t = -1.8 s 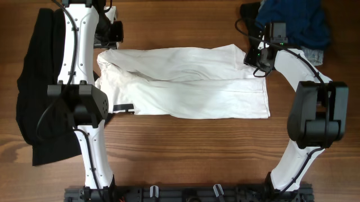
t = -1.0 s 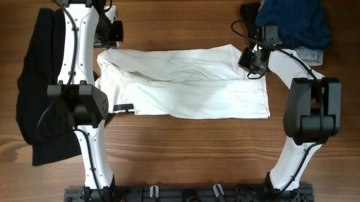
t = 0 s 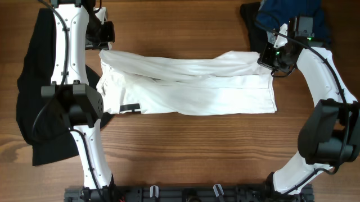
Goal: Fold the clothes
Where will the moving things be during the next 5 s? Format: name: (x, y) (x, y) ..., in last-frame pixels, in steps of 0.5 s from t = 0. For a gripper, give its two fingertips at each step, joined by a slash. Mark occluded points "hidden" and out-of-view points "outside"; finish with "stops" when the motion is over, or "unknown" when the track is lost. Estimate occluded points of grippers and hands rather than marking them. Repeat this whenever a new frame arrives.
white T-shirt with black print: (186, 84) (184, 86) (185, 90) (185, 94) (185, 94) (184, 93) (185, 93) (189, 93) (192, 93) (189, 93) (174, 93)
robot's left gripper: (108, 50)/(108, 50) (110, 50)/(110, 50) (122, 81)/(123, 81) (110, 89)/(110, 88) (103, 90)/(115, 88) (84, 47)/(114, 41) (89, 44)/(118, 37) (86, 43)/(116, 37) (83, 43)/(113, 37) stops
robot's right gripper: (260, 61)/(261, 61) (262, 69)/(263, 69) (267, 77)/(268, 77) (280, 90)/(280, 90) (270, 88)/(285, 96) (270, 85)/(288, 94) (262, 89)/(283, 94) (263, 91)/(277, 95) (273, 93)/(274, 93) (263, 79)/(264, 79) (197, 76)/(197, 76)

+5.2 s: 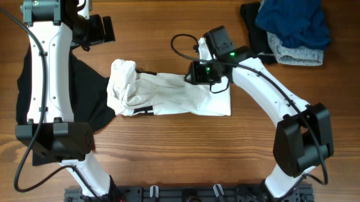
white T-shirt with black print: (168, 93) (168, 92) (168, 92) (167, 91) (167, 89) (178, 92) (186, 93) stops
robot's left gripper: (82, 43)/(112, 37) (86, 57)/(116, 51) (105, 92)/(130, 88) (125, 93)/(125, 93) (121, 71)/(121, 71) (187, 84)/(187, 84) (204, 87)/(217, 93) (183, 32)/(210, 39) (95, 35)/(125, 25) (80, 40)/(109, 27) (83, 45)/(111, 32)
robot's right gripper: (183, 79)/(193, 78) (198, 74)/(211, 76) (215, 71)/(231, 74) (216, 72)/(232, 75) (219, 88)/(224, 89) (235, 64)/(235, 64) (279, 44)/(279, 44) (273, 45)/(277, 46) (203, 88)/(212, 86) (191, 97)/(200, 93) (194, 100)/(201, 95)

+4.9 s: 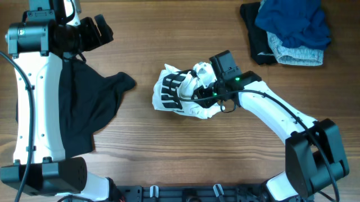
white T-shirt with black print: (187, 93) (187, 93) (187, 93) (187, 94) (187, 94) (187, 93) (187, 93) (183, 93) (180, 84) (215, 51) (283, 3)
robot's right gripper: (193, 98)/(200, 93) (199, 104)/(199, 104) (208, 127)/(208, 127) (199, 81)/(209, 80) (219, 79)/(219, 79) (215, 68)/(228, 67) (207, 81)/(221, 81) (199, 96)/(215, 98) (189, 93)/(190, 93) (227, 29)/(227, 29) outside

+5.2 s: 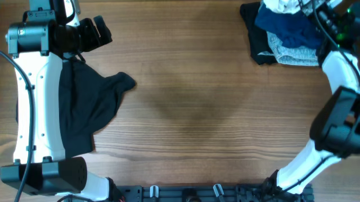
white T-shirt with black print: (288, 0) (298, 0) (302, 6) (306, 11) (303, 17) (299, 24) stops
dark blue garment: (293, 22) (293, 22) (293, 22) (293, 22) (292, 23) (288, 27) stops
folded light blue jeans: (294, 39) (294, 39) (294, 39) (294, 39) (294, 40) (289, 45) stops
robot's right gripper: outside outside (317, 23)/(329, 35) outside (290, 16)/(311, 24) (285, 20)/(309, 27) (294, 1)/(322, 6) (275, 14)/(304, 14) (264, 9)/(297, 9) (254, 90)/(281, 92) (248, 107)/(275, 104)

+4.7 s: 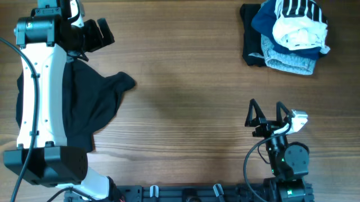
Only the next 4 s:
robot's left gripper: (84, 49)/(112, 37) (84, 49)/(112, 37) (83, 50)/(111, 37) (75, 39)/(106, 30) (88, 96)/(118, 94) (91, 103)/(120, 103) (86, 101)/(116, 101) (93, 108)/(121, 106) (93, 108)/(121, 106)
robot's right gripper: (254, 102)/(278, 104) (246, 108)/(274, 104) stops

